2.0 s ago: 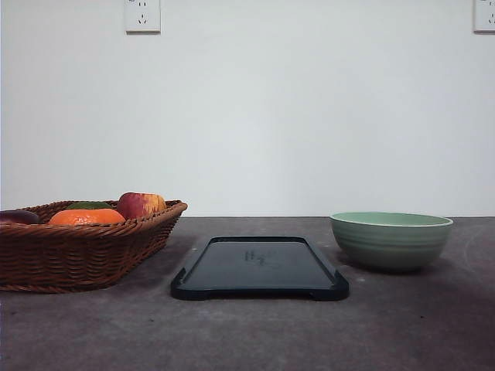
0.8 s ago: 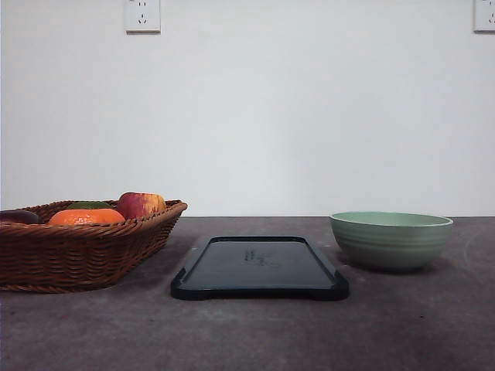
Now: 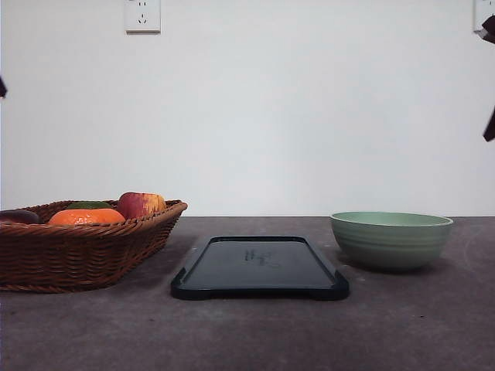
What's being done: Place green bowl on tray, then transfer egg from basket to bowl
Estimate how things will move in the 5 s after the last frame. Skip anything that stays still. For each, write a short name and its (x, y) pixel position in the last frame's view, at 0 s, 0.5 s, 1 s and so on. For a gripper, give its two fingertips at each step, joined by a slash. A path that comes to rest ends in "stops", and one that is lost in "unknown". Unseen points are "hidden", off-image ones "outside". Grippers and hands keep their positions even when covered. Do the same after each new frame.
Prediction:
green bowl: (391, 241) (391, 241) (391, 241) (393, 241) (366, 217) (291, 158) (273, 197) (256, 236) stops
robot's left gripper: outside/(6, 89) outside/(7, 89) outside/(7, 89) outside/(7, 89) outside/(7, 89) outside/(7, 89) outside/(7, 89) outside/(7, 89) outside/(7, 89) outside/(7, 89) outside/(18, 100)
robot's right gripper: (479, 140)/outside (461, 126)/(489, 136) (435, 175)/(460, 183) (428, 221)/(442, 226) (442, 224)/(442, 224) (329, 153)/(329, 153) (291, 207)/(291, 207) (282, 218)/(298, 221) (288, 150)/(302, 153) (332, 130)/(348, 134) (395, 131)/(412, 136)

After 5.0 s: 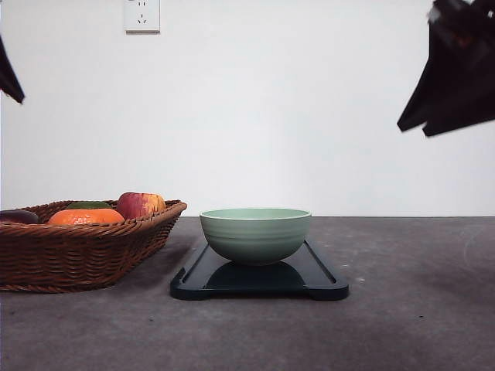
brown egg: hidden hidden hidden hidden hidden hidden (141, 148) (227, 144) (251, 193) (256, 216) hidden
robot's left gripper: outside/(18, 100) (59, 161)/(87, 153) (74, 209)/(100, 208) (74, 227)/(100, 227) (75, 244)/(98, 244) (76, 241)/(91, 241) (148, 143)/(162, 140) (255, 144)/(269, 140) (264, 199)/(279, 199) (265, 222)/(280, 222) (264, 243)/(280, 244)

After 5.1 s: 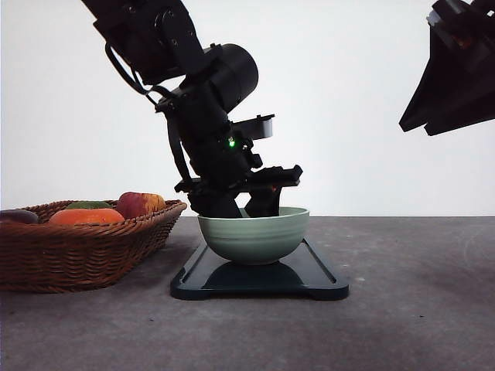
robot's left gripper: (260, 243)/(283, 244) (259, 184)/(287, 181) (220, 133)/(248, 126) (106, 117)/(137, 107) outside/(32, 133) (14, 140)/(14, 140) (8, 118)/(8, 118) outside outside stops
robot's right gripper: (397, 129)/(414, 134) (397, 129)/(414, 134) (397, 129)/(414, 134) (397, 129)/(414, 134) (397, 129)/(414, 134) (396, 126)/(397, 127) (395, 124)/(396, 124) (395, 124)/(396, 124) (395, 123)/(396, 124) (394, 122)/(396, 122) (478, 141)/(479, 141)

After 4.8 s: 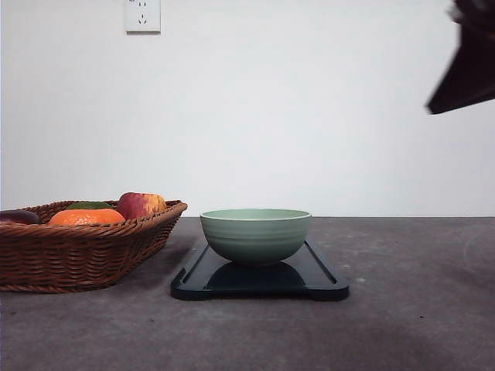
robot's right gripper: (420, 115)/(421, 115) outside outside outside stops

